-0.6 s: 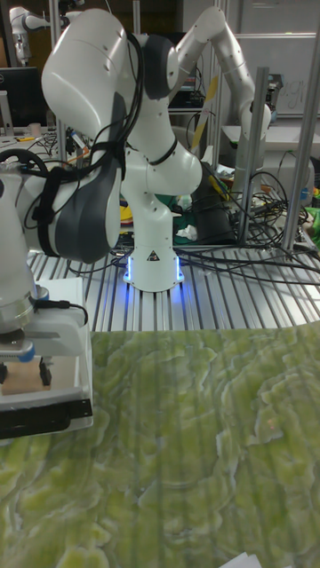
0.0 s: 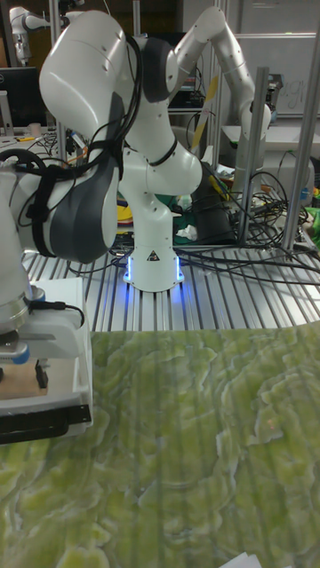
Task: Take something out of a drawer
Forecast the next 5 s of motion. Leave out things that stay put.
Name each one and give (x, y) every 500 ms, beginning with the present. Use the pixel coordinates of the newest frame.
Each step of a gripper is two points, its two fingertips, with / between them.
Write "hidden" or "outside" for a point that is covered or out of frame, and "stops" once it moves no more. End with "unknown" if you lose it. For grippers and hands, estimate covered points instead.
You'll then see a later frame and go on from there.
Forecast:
wooden cube: (23, 388) (27, 379) (30, 369) (37, 360) (55, 349) (74, 338) (89, 329) (91, 328) (92, 328) (102, 331) (117, 336)
robot gripper: (0, 383)/(43, 386) (3, 372)/(47, 376) (6, 362)/(51, 367) (13, 351)/(58, 357) (32, 339)/(76, 346) (52, 328)/(94, 336) (68, 319)/(108, 328) (69, 320)/(110, 326) (71, 320)/(112, 325) (81, 323)/(122, 328) (96, 328)/(137, 333)

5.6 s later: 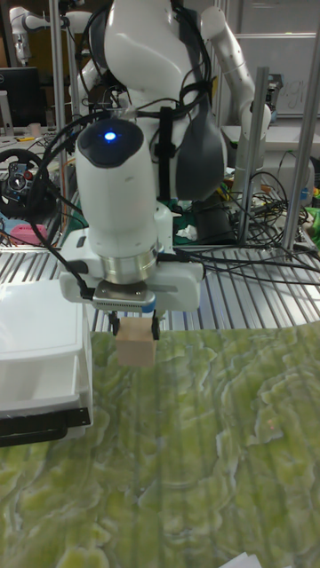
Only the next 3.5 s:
wooden cube: (136, 341) (146, 355) (155, 370) (157, 380) (158, 390) (159, 397) (161, 402) (162, 405)
robot gripper: (115, 334)/(156, 339) (126, 348)/(166, 353) (136, 363)/(175, 367) (138, 373)/(177, 378) (139, 383)/(178, 387) (141, 391)/(178, 395) (142, 395)/(179, 400) (143, 398)/(180, 402)

